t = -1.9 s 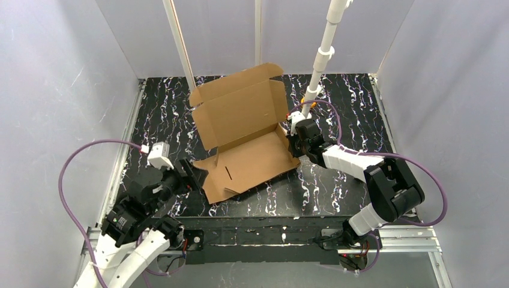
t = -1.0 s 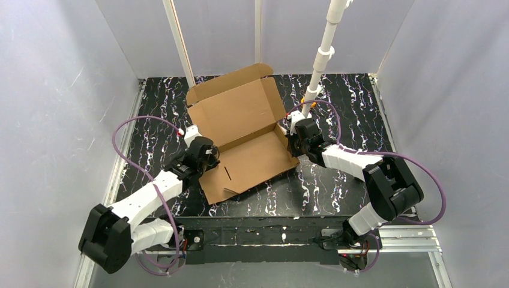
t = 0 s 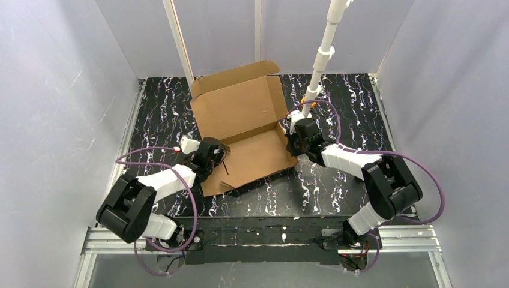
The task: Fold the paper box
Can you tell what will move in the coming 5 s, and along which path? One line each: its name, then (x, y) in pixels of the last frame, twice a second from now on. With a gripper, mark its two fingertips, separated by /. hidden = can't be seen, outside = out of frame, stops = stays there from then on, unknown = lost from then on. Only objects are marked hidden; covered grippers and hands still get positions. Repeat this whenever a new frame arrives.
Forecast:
robot's left gripper: (221, 150)/(222, 149) (220, 153)/(221, 150) (210, 164)/(216, 161) (193, 181)/(211, 174) (205, 172)/(206, 171) (216, 164)/(216, 164) (220, 165)/(225, 162) (219, 164)/(225, 161) (217, 167)/(223, 162) stops

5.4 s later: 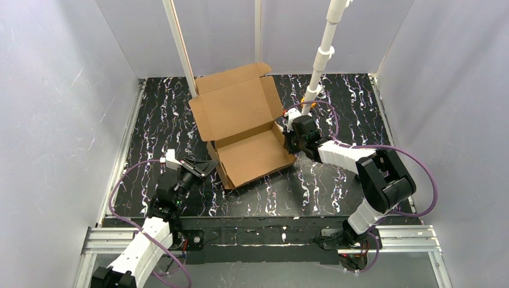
robot's left gripper: (216, 163)/(216, 162) (212, 161)/(212, 161) (214, 173)/(216, 169) (216, 169)/(220, 164) (220, 167)/(224, 161) (222, 165)/(228, 159) (223, 169)/(228, 167) (222, 172)/(222, 172) (215, 173)/(223, 172) (207, 170)/(230, 167) (190, 169)/(211, 165)
robot's right gripper: (285, 146)/(285, 145) (285, 146)/(285, 145) (285, 146)/(285, 146) (285, 146)/(285, 146) (284, 146)/(285, 146) (284, 146)/(284, 146) (284, 146)/(284, 146) (281, 149)/(282, 148) (279, 151)/(279, 150) (277, 158)/(284, 153) (279, 158)/(284, 154)

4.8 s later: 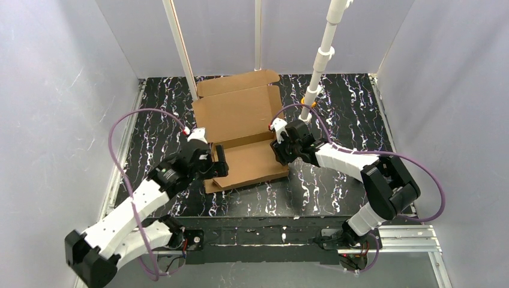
robot's left gripper: (205, 168)/(228, 167) (187, 174)/(206, 167) (201, 167)/(204, 166) (212, 160)/(212, 160) (193, 168)/(210, 158) (202, 176)/(209, 171) (207, 170)/(207, 170) (219, 162)/(219, 162) (223, 160)/(223, 160) (218, 162)/(218, 162) (215, 165)/(219, 163)

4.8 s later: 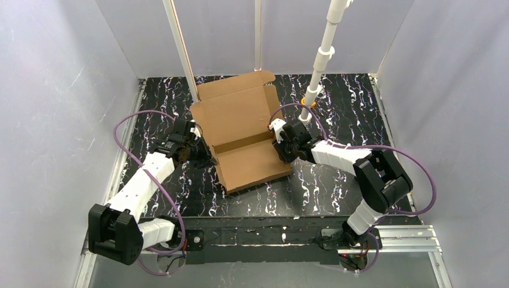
robot's left gripper: (217, 163)/(217, 162) (214, 165)/(221, 163) (212, 165)/(221, 162) (215, 160)/(219, 158) (215, 158)/(215, 157) (213, 162)/(214, 161) (210, 171)/(217, 165) (214, 171)/(223, 165) (214, 172)/(226, 167) (212, 173)/(223, 170) (209, 172)/(223, 171)

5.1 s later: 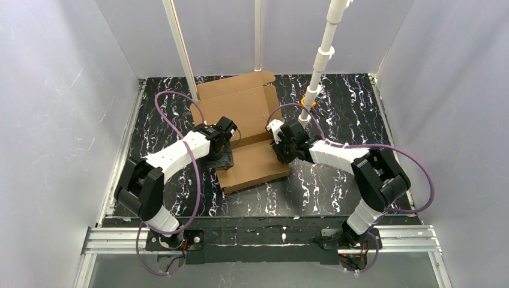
robot's left gripper: (211, 171)/(226, 169) (217, 170)/(225, 168) (216, 170)/(219, 170) (218, 171)/(218, 171) (209, 169)/(223, 167) (204, 165)/(226, 164) (201, 157)/(222, 155) (198, 149)/(219, 154) (189, 152)/(212, 158) stops
robot's right gripper: (278, 159)/(282, 156) (278, 159)/(282, 156) (278, 159)/(282, 156) (277, 160)/(281, 156) (275, 162)/(281, 157) (275, 168)/(285, 156) (283, 165)/(287, 147) (321, 172)/(329, 151) (325, 169)/(321, 151) (325, 159)/(324, 150) (325, 165)/(324, 163)

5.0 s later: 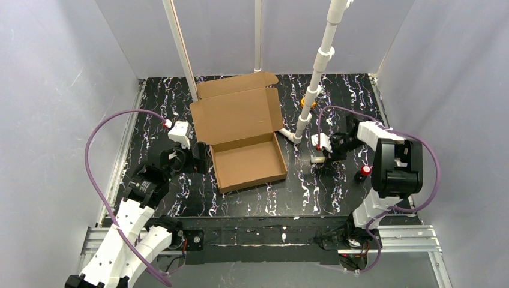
yellow stick: (323, 159) (292, 171) (253, 166) stops
robot's left gripper: (187, 152)/(210, 157) (184, 151)/(208, 156) (181, 151)/(205, 155) (180, 151)/(204, 155) (181, 151)/(205, 156) (186, 153)/(208, 157) (194, 155)/(215, 154) stops
robot's right gripper: (325, 160)/(325, 158) (294, 173)/(292, 169) (253, 168)/(250, 147) (314, 153)/(325, 134) (358, 155)/(383, 151) (354, 157)/(377, 155) (354, 169)/(375, 164) (354, 182)/(372, 176) (352, 183)/(368, 177) (354, 181)/(363, 177) (341, 163)/(348, 158)

